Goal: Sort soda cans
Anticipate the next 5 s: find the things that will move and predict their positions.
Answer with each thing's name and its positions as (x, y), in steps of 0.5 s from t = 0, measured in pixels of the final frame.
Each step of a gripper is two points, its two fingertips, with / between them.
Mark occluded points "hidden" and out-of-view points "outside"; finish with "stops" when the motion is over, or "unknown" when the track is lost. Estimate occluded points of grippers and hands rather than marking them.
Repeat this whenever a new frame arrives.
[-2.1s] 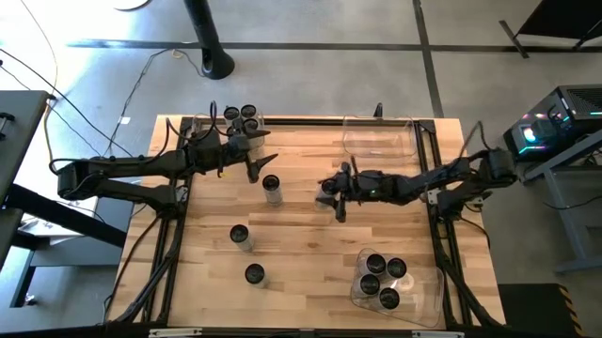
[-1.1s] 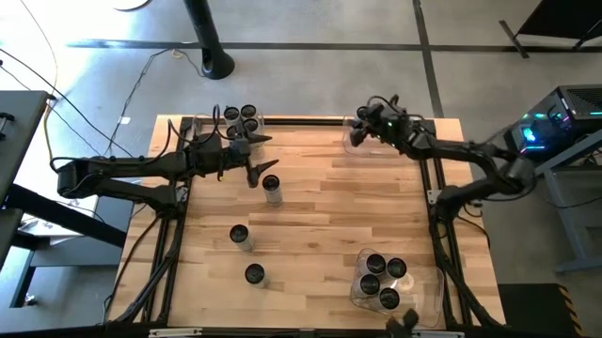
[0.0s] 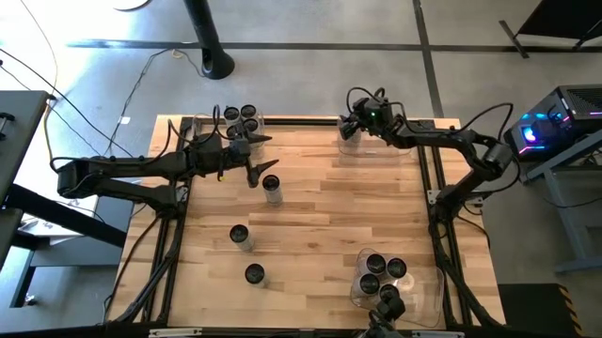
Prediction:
silver can with black top: (273, 190) (273, 190) (273, 190) (273, 190) (273, 190) (273, 190) (281, 178) (325, 150) (357, 141) (347, 143) (340, 144)
robot's left gripper: (272, 139)/(279, 160) (272, 139)/(279, 160) (258, 135)/(270, 154) (240, 165)/(249, 184) (243, 175)/(252, 193) (243, 176)/(251, 194) (243, 176)/(251, 194) (242, 174)/(251, 192) stops
robot's right gripper: (340, 116)/(351, 108) (344, 109)/(355, 101) (314, 164)/(315, 147) (277, 190)/(276, 173) (260, 198)/(255, 178) (268, 197)/(265, 177) (266, 192)/(267, 178) (317, 145)/(324, 131) (357, 137)/(368, 129) (339, 138)/(348, 129) (332, 143)/(343, 132)

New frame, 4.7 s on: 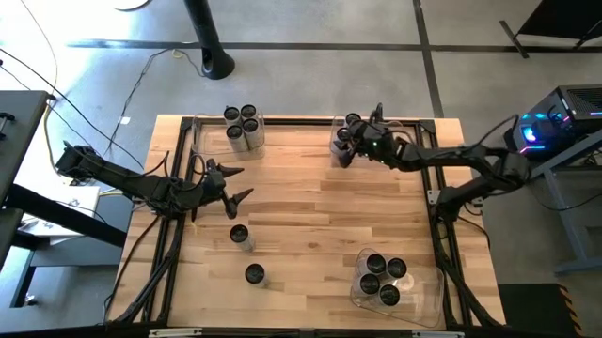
robot's left gripper: (244, 170)/(253, 189) (244, 170)/(253, 189) (246, 167)/(255, 186) (250, 150)/(258, 171) (255, 147)/(264, 165) (255, 133)/(266, 150) (242, 104)/(257, 119) stops
robot's right gripper: (334, 140)/(343, 132) (333, 139)/(346, 127) (363, 113)/(379, 102) (360, 129)/(372, 114) (357, 117)/(371, 103) (353, 122)/(365, 107) (355, 119)/(366, 102) (351, 128)/(360, 112) (346, 129)/(356, 115) (342, 120)/(350, 111) (339, 120)/(347, 111)

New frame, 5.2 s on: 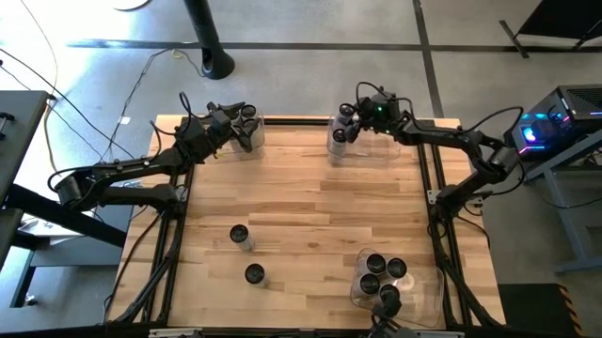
robot's left gripper: (246, 103)/(260, 118) (246, 103)/(260, 118) (246, 104)/(260, 119) (248, 106)/(262, 121) (253, 110)/(263, 129) (245, 111)/(256, 130) (251, 119)/(259, 140) (218, 187)/(217, 208) (204, 222)/(200, 243) (209, 233)/(206, 255) (222, 237)/(220, 259)
robot's right gripper: (338, 118)/(346, 109) (338, 121)/(346, 111) (337, 124)/(346, 112) (334, 113)/(344, 99) (336, 106)/(347, 90) (325, 113)/(333, 94) (316, 157)/(319, 137) (315, 183)/(319, 163) (315, 194)/(325, 176) (308, 212)/(319, 194) (308, 223)/(318, 205)

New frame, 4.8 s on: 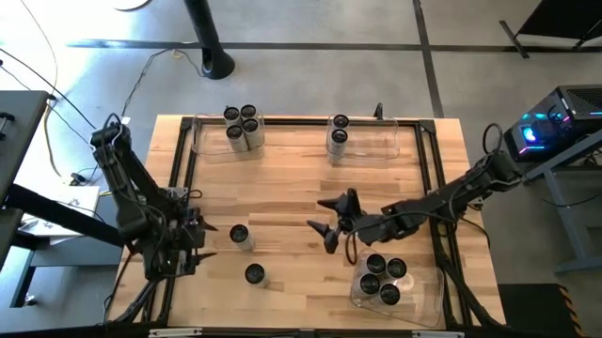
silver can with black top: (242, 238) (242, 238) (242, 237) (246, 235) (259, 229) (279, 216) (295, 206) (307, 192) (337, 159) (365, 122) (353, 126)
robot's left gripper: (218, 231)/(216, 253) (228, 238)/(228, 260) (236, 231)/(237, 252) (245, 230)/(247, 249) (261, 226)/(262, 241) (279, 211)/(280, 225) (298, 202)/(298, 216) (299, 195)/(300, 212) (285, 186)/(288, 205) (278, 169)/(283, 191) (274, 165)/(279, 186)
robot's right gripper: (307, 221)/(317, 203) (308, 222)/(318, 205) (306, 221)/(316, 205) (297, 222)/(307, 205) (292, 221)/(302, 204) (286, 213)/(295, 195) (284, 208)/(291, 189) (290, 202)/(296, 189) (330, 151)/(342, 142) (357, 112)/(369, 107) (344, 117)/(356, 113)

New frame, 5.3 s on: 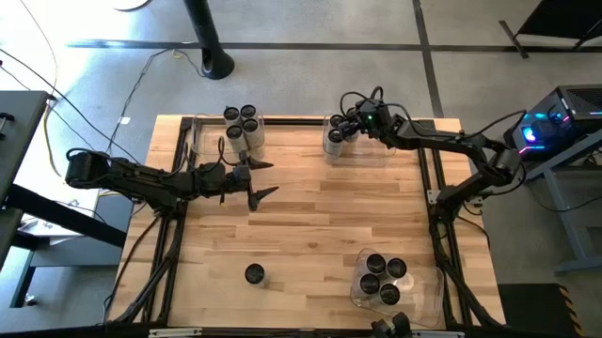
silver can with black top: (257, 276) (257, 276) (257, 276) (257, 276) (257, 276) (257, 276) (257, 276) (258, 275) (275, 253) (349, 169) (361, 148)
robot's left gripper: (274, 166)/(279, 187) (274, 166)/(279, 187) (274, 165)/(279, 186) (273, 164)/(279, 185) (267, 174)/(270, 196) (244, 178)/(249, 202) (231, 223)/(228, 248) (239, 250)/(235, 274) (248, 246)/(248, 270) (244, 238)/(246, 261) (244, 238)/(247, 261)
robot's right gripper: (342, 120)/(354, 115) (355, 124)/(367, 119) (353, 123)/(364, 119) (347, 124)/(359, 119) (352, 116)/(369, 108) (324, 191)/(334, 171) (278, 257)/(285, 232) (254, 289)/(255, 263) (256, 267)/(261, 251) (339, 162)/(353, 152) (359, 138)/(374, 135)

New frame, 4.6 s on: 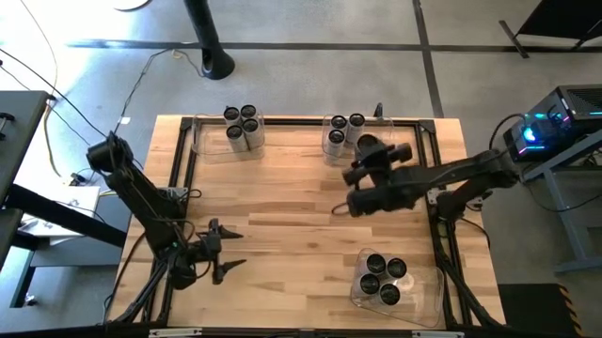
robot's left gripper: (244, 237)/(246, 261) (244, 238)/(247, 260) (245, 237)/(249, 260) (245, 237)/(249, 260) (245, 238)/(248, 260) (251, 238)/(254, 261) (293, 188)/(293, 212) (304, 138)/(305, 159) (317, 119)/(323, 136) (302, 108)/(309, 127) (290, 111)/(298, 130)
robot's right gripper: (353, 149)/(369, 142) (356, 136)/(371, 132) (350, 140)/(363, 136) (344, 146)/(360, 141) (342, 143)/(359, 134) (348, 162)/(364, 147) (356, 206)/(367, 189) (353, 199)/(361, 183) (367, 181)/(374, 166) (382, 161)/(396, 153) (389, 140)/(397, 137)

